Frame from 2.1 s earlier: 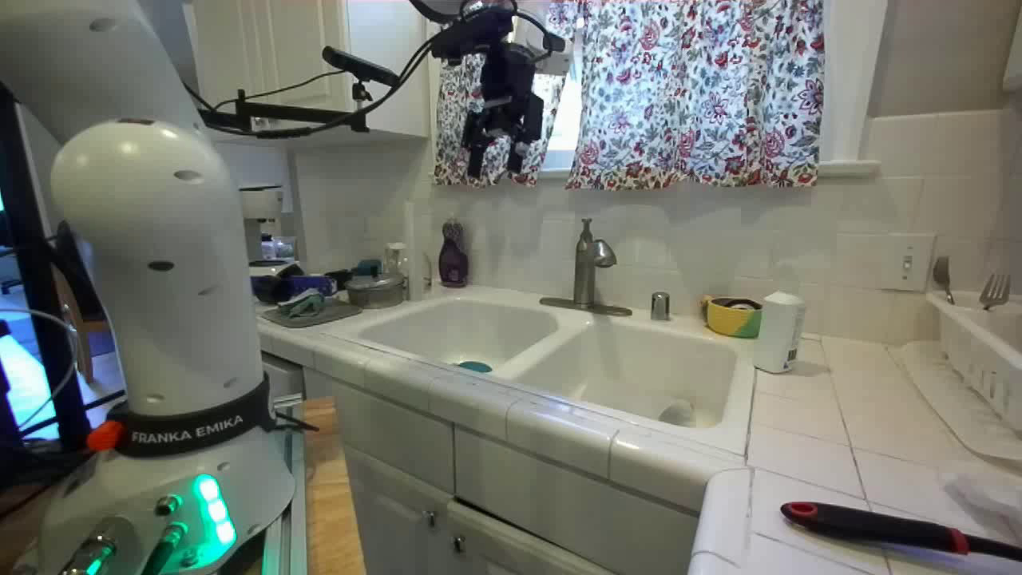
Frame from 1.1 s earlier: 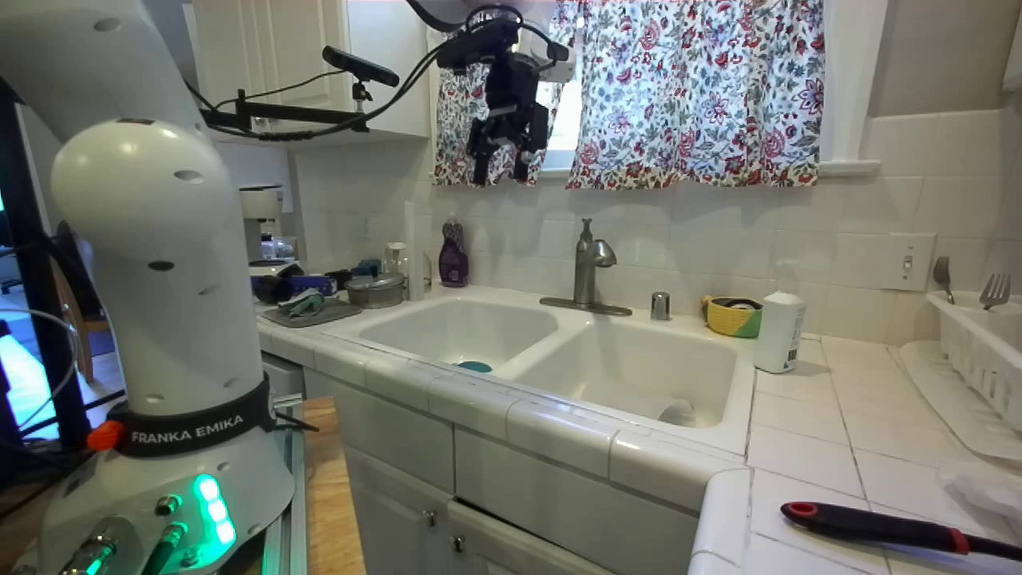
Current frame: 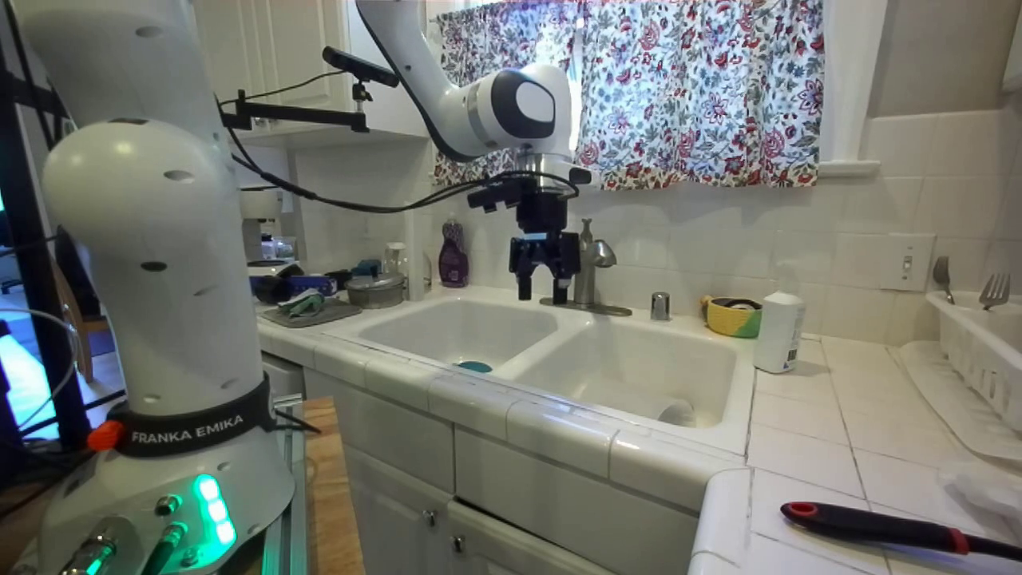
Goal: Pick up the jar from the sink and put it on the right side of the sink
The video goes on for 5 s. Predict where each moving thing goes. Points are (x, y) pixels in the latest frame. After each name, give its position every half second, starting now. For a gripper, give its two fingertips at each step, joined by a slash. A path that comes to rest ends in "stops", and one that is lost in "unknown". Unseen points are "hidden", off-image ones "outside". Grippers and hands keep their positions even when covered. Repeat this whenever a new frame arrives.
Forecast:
gripper: (560, 302)/(527, 299) (564, 321)/(534, 317) (564, 321)/(534, 317) (577, 342)/(544, 334) (626, 355)/(588, 346) (636, 373)/(596, 362) (639, 373)/(599, 363) (646, 394)/(605, 380) (640, 413)/(602, 397) (637, 432)/(601, 414) (638, 433)/(602, 415)

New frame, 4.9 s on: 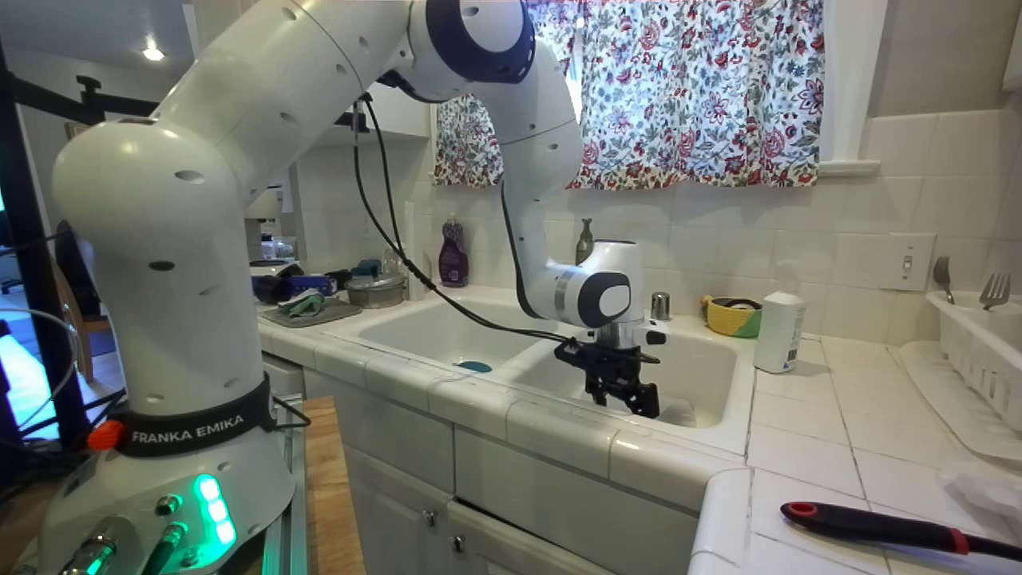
gripper: (638, 433)/(602, 415) (638, 433)/(602, 415) (638, 433)/(602, 415) (638, 433)/(602, 415) (641, 437)/(605, 419) (647, 447)/(610, 428) (654, 448)/(617, 428) (650, 447)/(629, 436) (643, 444)/(638, 442) (645, 444)/(626, 434) (641, 441)/(619, 427)

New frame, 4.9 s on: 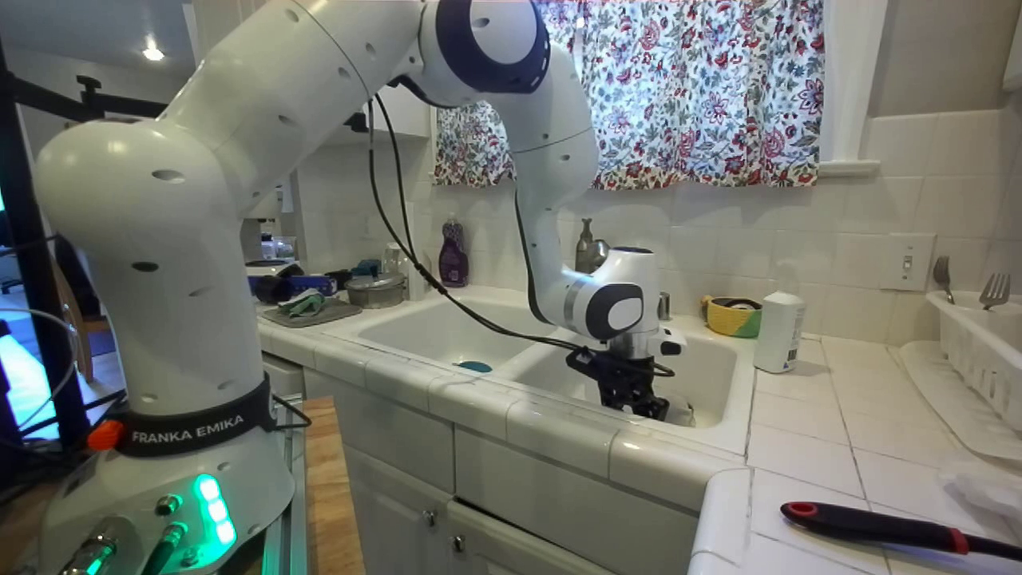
gripper: (641, 441)/(619, 429) (643, 436)/(618, 417) (639, 431)/(615, 411) (628, 428)/(608, 409) (625, 432)/(605, 413) (627, 433)/(608, 415) (637, 433)/(617, 415) (635, 436)/(617, 420) (631, 438)/(613, 422) (623, 439)/(614, 429) (631, 441)/(622, 433)

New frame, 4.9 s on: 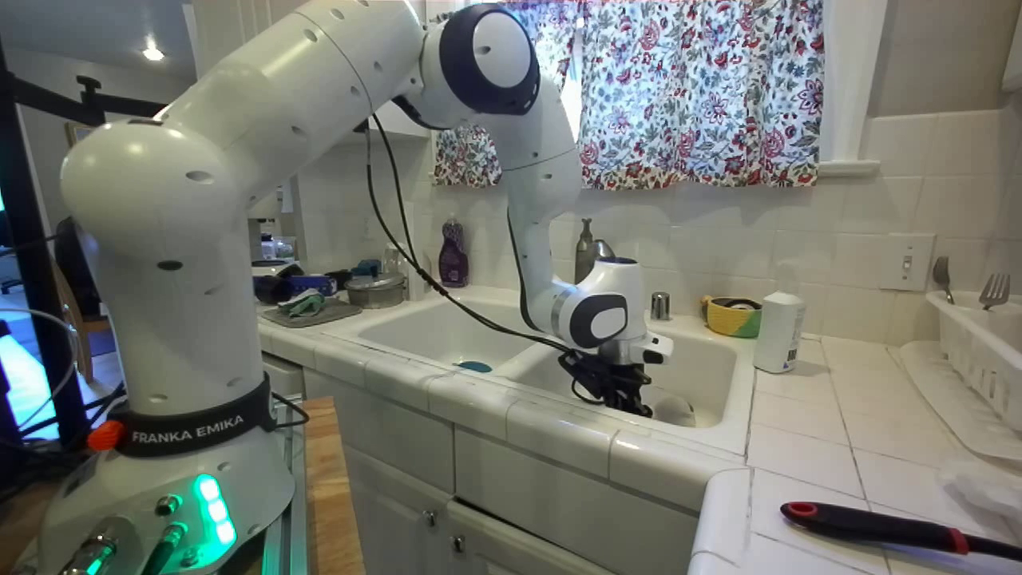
translucent plastic pitcher: (639, 409) (655, 398) (653, 378) (646, 356) (665, 340) (689, 326) (738, 322) (795, 336) (830, 356) (835, 371) (828, 381)
gripper: (629, 441)/(620, 433) (639, 421)/(630, 414) (634, 395)/(625, 392) (634, 352)/(623, 355) (630, 299)/(620, 310) (666, 266)/(656, 284) (730, 249)/(721, 272) (781, 252)/(775, 279) (809, 273)/(804, 301) (817, 298)/(811, 325) (825, 300)/(813, 342)

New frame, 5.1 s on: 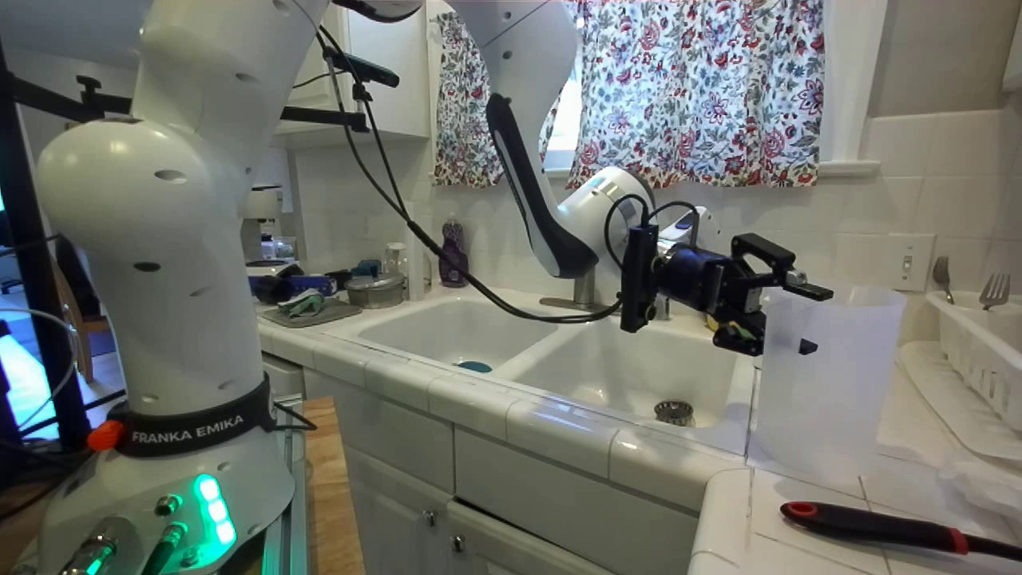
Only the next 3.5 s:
gripper: (824, 297)/(811, 344) (806, 280)/(785, 350) (803, 276)/(782, 343) (799, 266)/(777, 331) (781, 267)/(755, 322) (731, 217)/(709, 259) (644, 195)/(627, 220) (621, 199)/(605, 216)

